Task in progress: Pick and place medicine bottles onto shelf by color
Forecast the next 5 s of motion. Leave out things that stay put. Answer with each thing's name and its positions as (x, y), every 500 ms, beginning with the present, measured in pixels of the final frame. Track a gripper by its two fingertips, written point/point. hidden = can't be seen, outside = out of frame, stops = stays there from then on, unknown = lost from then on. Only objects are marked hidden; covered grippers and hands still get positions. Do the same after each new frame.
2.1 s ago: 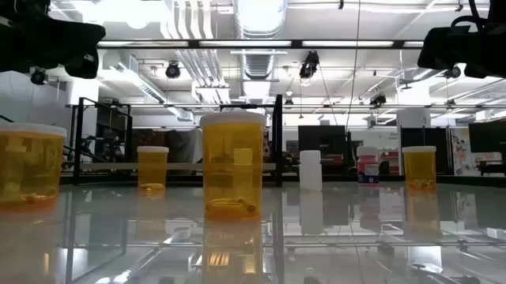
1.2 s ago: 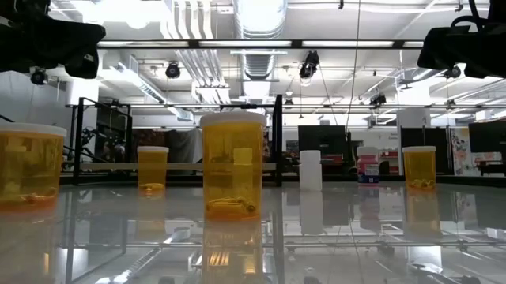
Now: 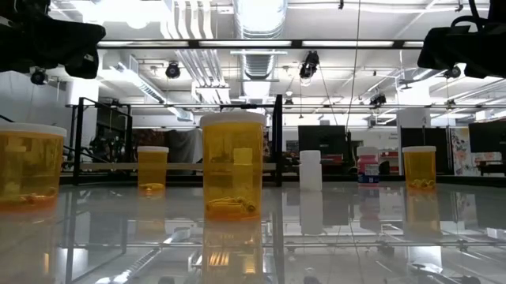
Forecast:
robot's left gripper: (101, 43)/(101, 43) (101, 43)/(101, 43) (99, 33)/(99, 33) (100, 0)/outside (113, 12)/(113, 11) outside (181, 32)/(181, 32) (165, 104)/(160, 102) (168, 135)/(157, 138) (162, 144)/(152, 147) (154, 157)/(144, 161)
robot's right gripper: (447, 56)/(429, 55) (447, 55)/(429, 55) (448, 54)/(429, 56) (447, 5)/(428, 18) outside/(428, 7) (427, 9)/(414, 19) stops

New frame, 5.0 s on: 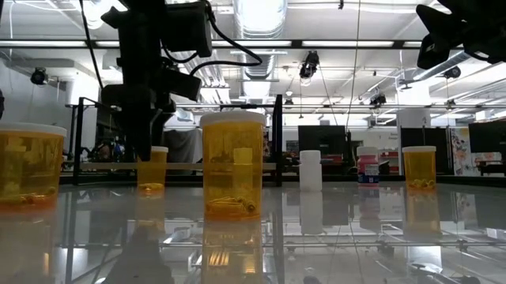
amber pill bottle with white cap: (152, 169) (160, 159) (172, 120) (167, 119) (160, 137) (160, 149) stops
robot's left gripper: (154, 157)/(144, 161) (158, 152)/(152, 154) (180, 103)/(176, 103) (158, 114)/(165, 116) (156, 131)/(162, 134) (156, 141)/(162, 144) (155, 140)/(163, 145) (155, 123)/(161, 126) (167, 124)/(167, 125) (160, 136)/(161, 136) (152, 134)/(152, 134)

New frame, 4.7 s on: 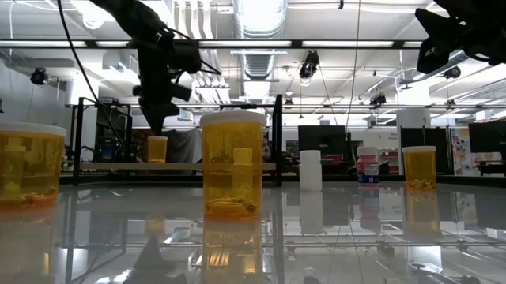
robot's left gripper: (156, 135)/(157, 135) (156, 128)/(156, 129) (157, 136)/(157, 136) (156, 127)/(156, 127) (192, 62)/(192, 62) (189, 38)/(189, 38) (175, 35)/(175, 35) stops
robot's right gripper: (428, 12)/(414, 24) (428, 13)/(414, 24) (428, 13)/(414, 24) (428, 14)/(413, 25) (409, 8)/(401, 18) outside outside (253, 5)/(253, 11) (238, 69)/(241, 75) (244, 150)/(246, 150) (237, 161)/(239, 160)

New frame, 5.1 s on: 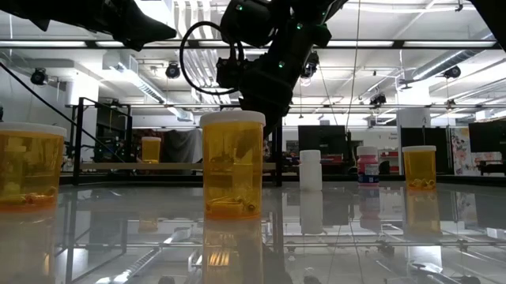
small white bottle: (243, 170) (236, 152) (206, 109) (227, 139) (235, 146) stops
robot's left gripper: (174, 34)/(174, 33) (172, 26)/(172, 25) outside outside outside outside outside (208, 70)/(208, 70) (242, 133)/(242, 133) (235, 146)/(235, 146) (233, 126)/(233, 126)
robot's right gripper: (237, 160)/(239, 159) (230, 134)/(231, 135) (203, 97)/(206, 99) (219, 128)/(223, 128) (231, 138)/(235, 138) (227, 141)/(234, 141) (228, 115)/(235, 115) (244, 41)/(244, 42) (269, 5)/(269, 5) (277, 21)/(277, 21) (276, 29)/(276, 29)

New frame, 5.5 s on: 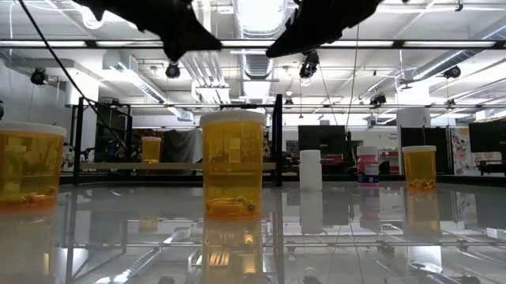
amber pill bottle with white cap: (26, 167) (26, 167) (26, 167) (26, 167) (26, 167) (30, 160) (39, 143) (73, 135) (123, 133) (173, 131) (184, 140)
robot's left gripper: (220, 46)/(220, 45) (190, 33)/(190, 32) (90, 64)/(90, 64) (21, 91)/(27, 87) (13, 113)/(35, 102) (16, 141)/(36, 144) (22, 140)/(33, 141) (132, 81)/(132, 75) (187, 95)/(187, 99) (182, 117)/(187, 120) (181, 132)/(186, 136)
robot's right gripper: (264, 52)/(264, 52) (275, 22)/(275, 22) (292, 54)/(292, 54) (296, 45)/(296, 45) (297, 44)/(297, 44) (299, 49)/(299, 49) (299, 49)/(299, 49) (299, 49)/(299, 49) (303, 54)/(303, 54) (305, 59)/(305, 59) (305, 59)/(305, 59)

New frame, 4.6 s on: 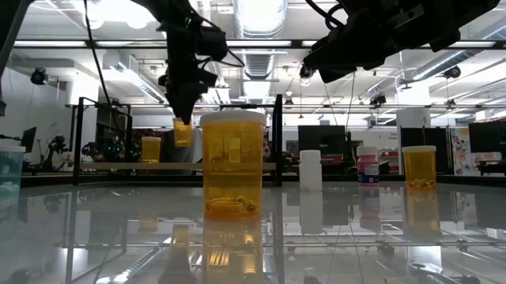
amber pill bottle with white cap: (183, 130) (184, 142) (184, 147) stops
robot's left gripper: (180, 121)/(185, 125) (181, 133)/(186, 137) (180, 135)/(185, 140) (181, 135)/(187, 140) (188, 118)/(194, 122) (187, 124)/(187, 125) (181, 138)/(181, 140) (183, 131)/(184, 132) (233, 36)/(233, 34) (214, 9)/(212, 5) (185, 12)/(182, 9)
robot's right gripper: (305, 59)/(305, 59) (305, 59)/(305, 59) (305, 60)/(305, 60) (307, 64)/(307, 64) (307, 64)/(307, 64) (308, 65)/(308, 65) (308, 65)/(308, 65) (308, 68)/(308, 68) (307, 66)/(307, 66) (296, 40)/(296, 40) (294, 37)/(293, 37)

